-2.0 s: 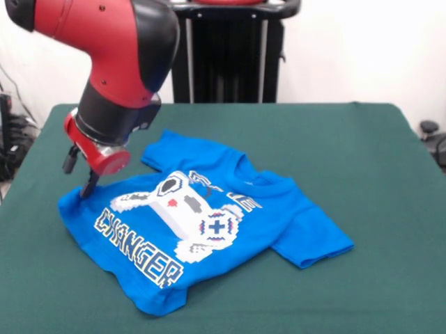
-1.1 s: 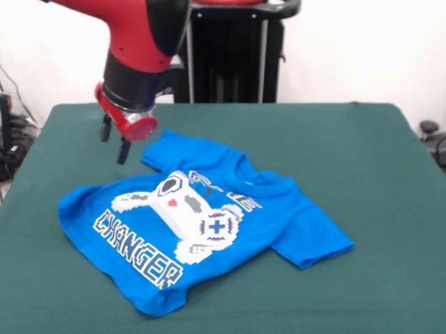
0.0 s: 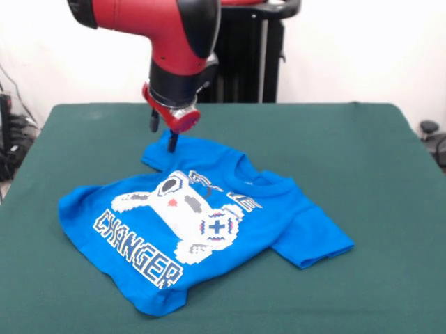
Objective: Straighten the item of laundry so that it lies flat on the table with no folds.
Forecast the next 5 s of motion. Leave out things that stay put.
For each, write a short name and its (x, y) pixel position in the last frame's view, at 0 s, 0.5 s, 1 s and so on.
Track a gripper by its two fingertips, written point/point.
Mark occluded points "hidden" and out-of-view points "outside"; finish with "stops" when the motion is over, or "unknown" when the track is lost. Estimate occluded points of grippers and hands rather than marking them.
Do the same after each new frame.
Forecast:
gripper: (167, 148)/(156, 133) (173, 155)/(161, 141) (174, 156)/(165, 147) (173, 155)/(173, 155) (172, 155)/(171, 154) (173, 155)/(171, 153) (173, 154)/(171, 152) (175, 152)/(170, 147) (181, 152)/(169, 140) (180, 153)/(167, 141) (178, 153)/(178, 153)

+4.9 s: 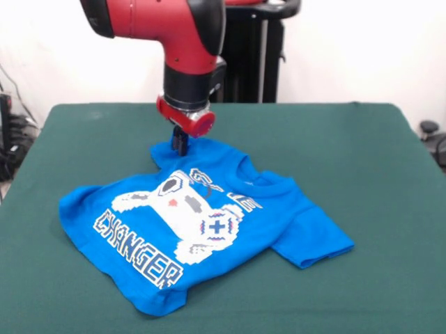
gripper: (180, 154)/(174, 149) (178, 153)/(178, 153) (180, 155)/(166, 144) (180, 155)/(166, 145) (179, 156)/(164, 146) (171, 154)/(171, 154) stops

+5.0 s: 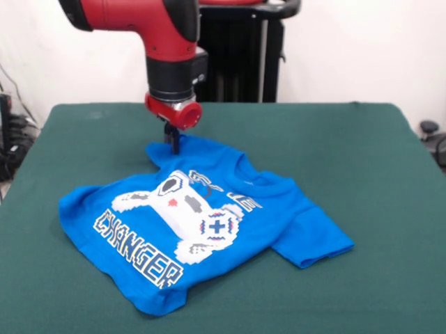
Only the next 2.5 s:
blue printed T-shirt: (195, 220) (198, 211) (199, 196) (199, 182) stops
gripper: (172, 151)/(172, 151) (180, 142)/(180, 142) (195, 119)/(195, 119) (199, 118)/(197, 117) (200, 107)/(188, 98) (207, 82)/(195, 72)

